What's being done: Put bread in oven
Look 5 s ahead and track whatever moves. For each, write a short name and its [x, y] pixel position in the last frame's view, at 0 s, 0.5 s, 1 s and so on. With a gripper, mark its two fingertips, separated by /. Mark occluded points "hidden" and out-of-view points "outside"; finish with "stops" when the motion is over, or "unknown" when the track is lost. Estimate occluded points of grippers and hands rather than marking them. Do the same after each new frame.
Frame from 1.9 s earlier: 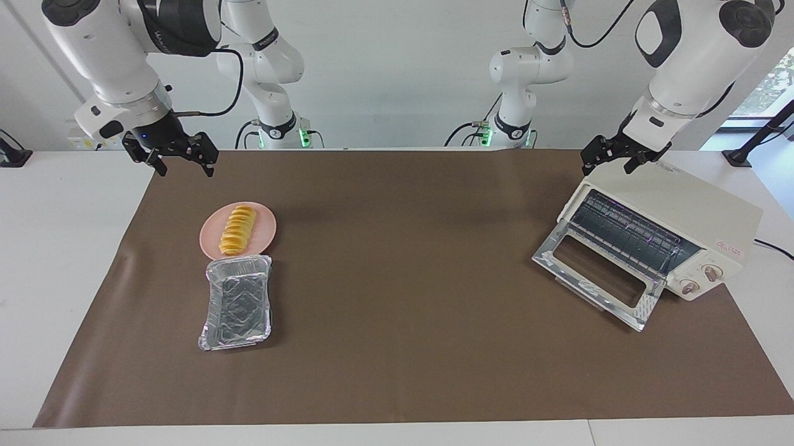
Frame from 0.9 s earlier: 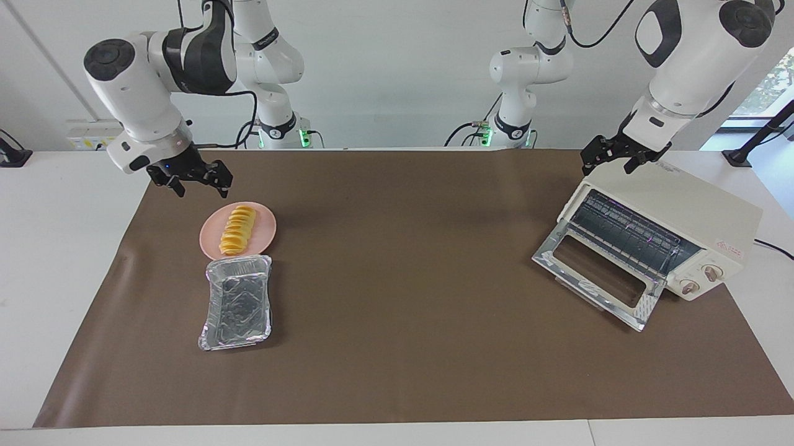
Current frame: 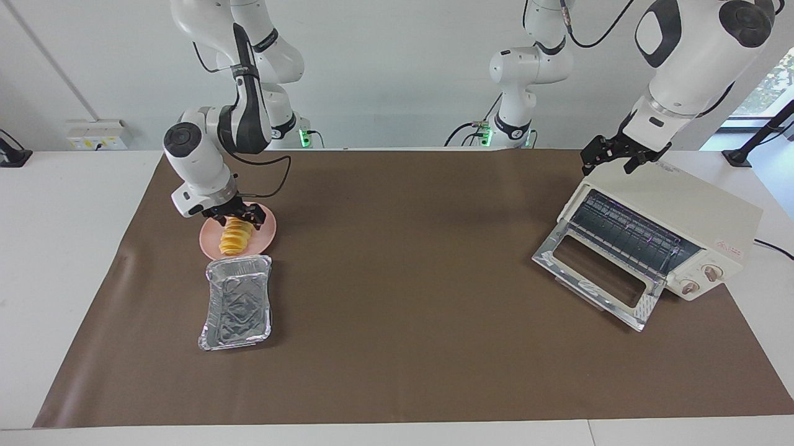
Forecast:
yellow bread loaf: [238, 229] [238, 229] [239, 227] [222, 236] [215, 267] [231, 295] [249, 304] [251, 305] [251, 305] [246, 306] [283, 298]
aluminium foil tray: [237, 302] [237, 302] [237, 302] [237, 302] [237, 302] [237, 302] [239, 303] [239, 304] [239, 304] [235, 304] [273, 295]
robot's right gripper: [225, 224]/[257, 228] [231, 228]/[254, 231] [239, 224]/[243, 225] [223, 223]/[226, 224] [212, 266]/[215, 266] [225, 291]/[232, 291] [214, 291]/[247, 290] [177, 301]/[216, 296] [194, 306]/[222, 302] [214, 305]/[214, 304] [243, 298]/[244, 298]

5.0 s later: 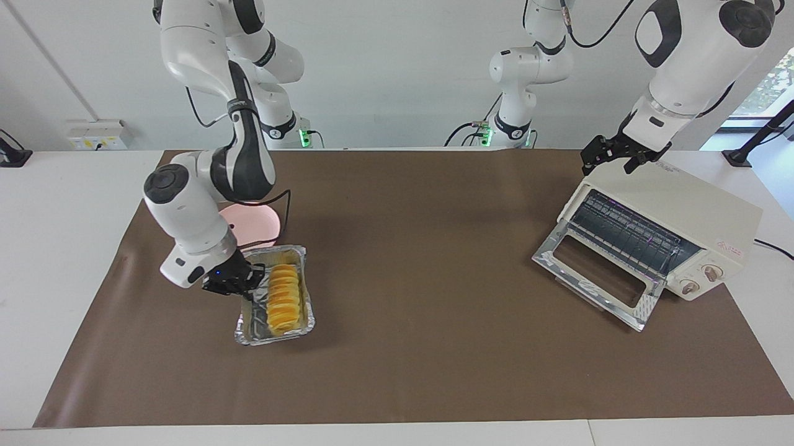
yellow bread loaf: [284, 297] [394, 274] [417, 279] [428, 281] stops
aluminium foil tray: [274, 295] [389, 270] [412, 275] [423, 278] stops
robot's left gripper: [588, 172]/[627, 170] [588, 172]/[627, 170] [588, 172]/[627, 170] [588, 172]/[627, 170] [588, 172]/[627, 170] [587, 172]/[626, 170] [584, 180]/[624, 177] [482, 227]/[520, 223] [425, 257]/[463, 256] [383, 279]/[419, 278] [379, 280]/[414, 277]
robot's right gripper: [247, 298]/[247, 298] [357, 273]/[357, 273] [394, 272]/[395, 272] [395, 279]/[396, 279] [393, 271]/[412, 271] [320, 258]/[359, 257] [221, 205]/[266, 204] [170, 167]/[215, 169] [173, 173]/[217, 175] stops

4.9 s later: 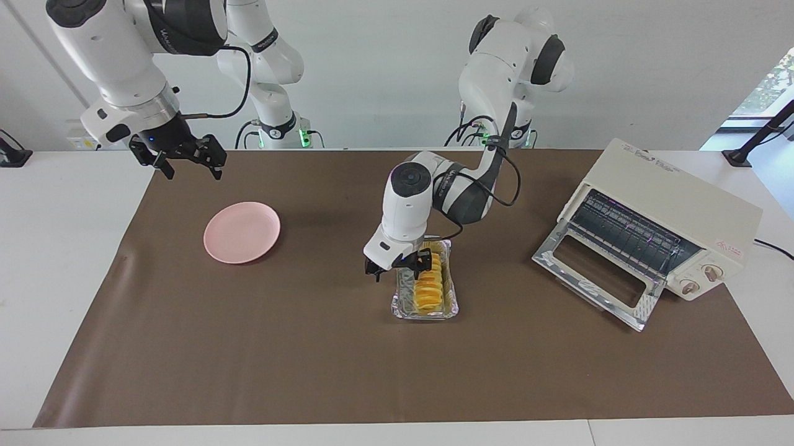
yellow bread loaf: [428, 281] [428, 281] [428, 281] [427, 281] [448, 278] [503, 276] [559, 273] [590, 265] [605, 259] [619, 254] [623, 251]
aluminium foil tray: [423, 278] [423, 278] [423, 278] [423, 278] [445, 276] [500, 276] [557, 273] [589, 267] [604, 260] [618, 256] [623, 254]
robot's left gripper: [379, 280]/[414, 278] [378, 280]/[412, 276] [379, 277]/[406, 274] [390, 277]/[393, 276] [412, 277]/[412, 277] [467, 283]/[467, 282] [535, 291]/[536, 290] [571, 290]/[572, 289] [581, 279]/[581, 278] [601, 274]/[601, 273] [600, 273]/[601, 272]

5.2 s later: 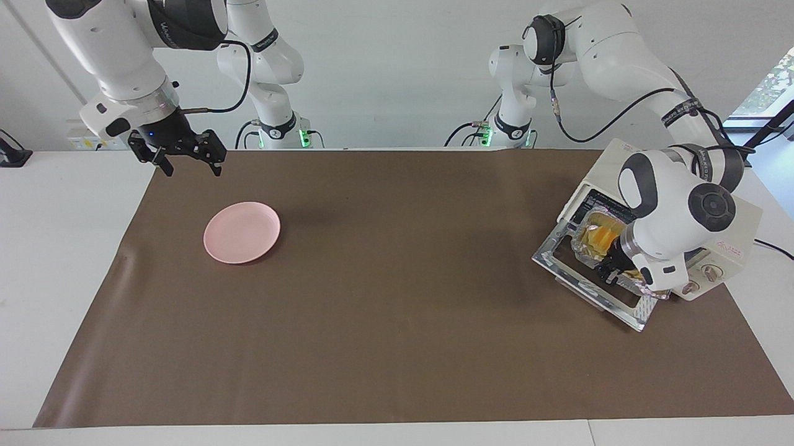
yellow bread loaf: [623, 250] [631, 249] [634, 247] [634, 247] [630, 244] [628, 237] stops
aluminium foil tray: [623, 253] [631, 250] [635, 248] [635, 248] [630, 245] [629, 239] stops
robot's left gripper: [600, 271]/[600, 270] [608, 267]/[608, 267] [616, 266]/[617, 265] [619, 265]/[619, 265] [612, 262]/[612, 262] [602, 255]/[603, 255] [603, 245]/[604, 244] [610, 248]/[611, 247] stops

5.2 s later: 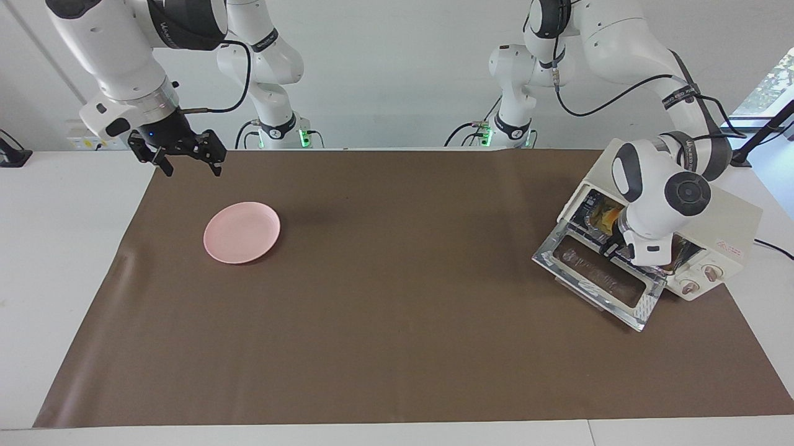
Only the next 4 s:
robot's left gripper: [606, 251]/[614, 243] [601, 257]/[621, 235] [601, 258]/[625, 233] [610, 256]/[635, 230] [604, 229]/[637, 210] [613, 190]/[652, 180] [598, 177]/[638, 174] [600, 177]/[640, 177] [589, 174]/[630, 177]

